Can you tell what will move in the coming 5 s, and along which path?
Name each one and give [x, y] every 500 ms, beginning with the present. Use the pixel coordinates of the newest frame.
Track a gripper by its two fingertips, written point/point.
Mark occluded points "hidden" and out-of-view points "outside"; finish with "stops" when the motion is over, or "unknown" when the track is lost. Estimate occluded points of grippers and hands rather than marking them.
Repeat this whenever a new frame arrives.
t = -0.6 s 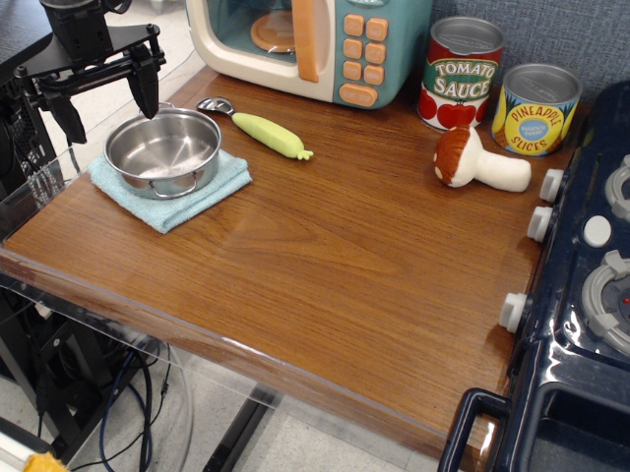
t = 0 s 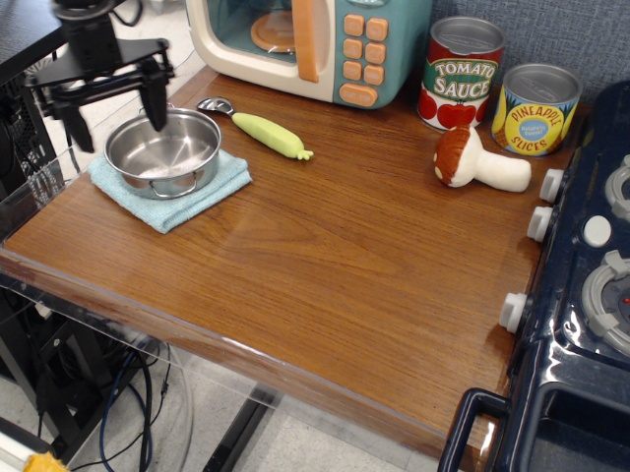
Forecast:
plush mushroom with brown cap: [478, 163] [478, 163] [478, 163] [477, 164] [474, 166] [472, 168] [438, 166] [356, 157] [274, 147] [199, 222] [187, 264]
black robot gripper: [88, 151]/[159, 130] [215, 128]/[288, 113] [342, 105]/[417, 96] [399, 109]/[467, 106] [409, 131]/[466, 132] [420, 154]/[464, 159] [393, 162]/[429, 171] [309, 151]/[344, 162] [225, 139]/[260, 152] [152, 206]/[184, 225] [145, 248]/[174, 267]

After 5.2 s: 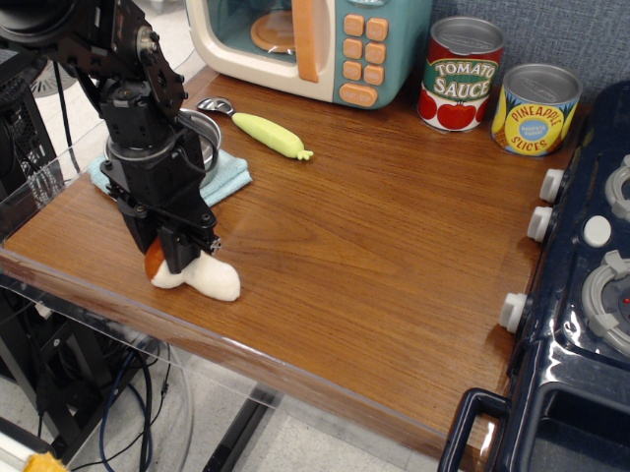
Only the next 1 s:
black robot gripper: [149, 254]/[177, 272] [133, 221]/[175, 242] [118, 187]/[172, 212]

